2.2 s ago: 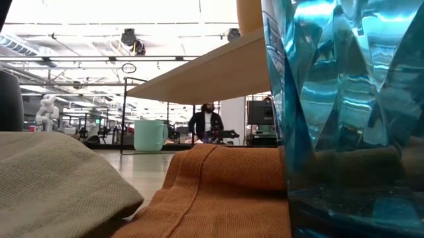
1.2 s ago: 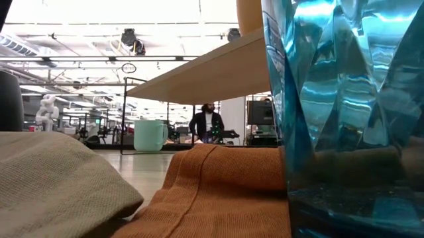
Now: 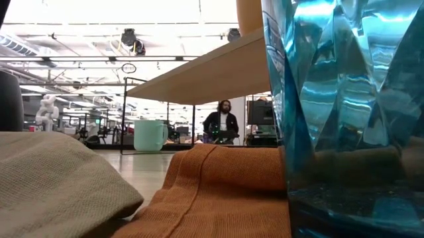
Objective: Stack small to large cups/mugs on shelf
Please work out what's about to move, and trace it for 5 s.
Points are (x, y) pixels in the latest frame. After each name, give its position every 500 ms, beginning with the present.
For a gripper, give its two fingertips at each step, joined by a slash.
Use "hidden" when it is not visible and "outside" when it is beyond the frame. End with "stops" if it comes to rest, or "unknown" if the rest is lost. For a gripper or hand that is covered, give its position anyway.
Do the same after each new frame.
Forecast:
green plastic cup: hidden hidden hidden hidden hidden hidden hidden hidden hidden (58, 126) (12, 42)

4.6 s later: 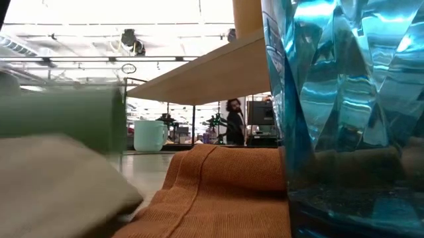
green plastic cup: (58, 126) (0, 21) (3, 93) (10, 91) stops
black gripper: outside outside outside outside outside outside outside outside (26, 13)/(0, 10) (56, 19)/(0, 15) (62, 37)/(0, 32)

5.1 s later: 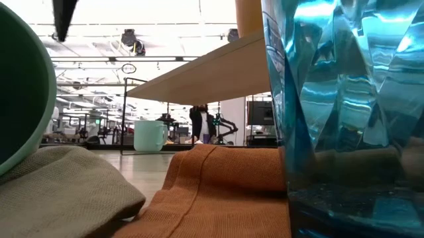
green plastic cup: (10, 91) (10, 91) (21, 99) (29, 100) (36, 102) (50, 98) (65, 78) (76, 51) (79, 28) hidden hidden
beige cloth: (58, 194) (58, 194) (69, 196) (71, 193) (73, 191) (74, 189) stops
black gripper: (62, 42)/(0, 36) (48, 93)/(0, 86) (65, 116)/(0, 109) (57, 123)/(0, 118) (48, 131)/(0, 127) (39, 134)/(0, 130) (25, 118)/(0, 113) (17, 85)/(0, 76) (17, 50)/(0, 36) outside outside

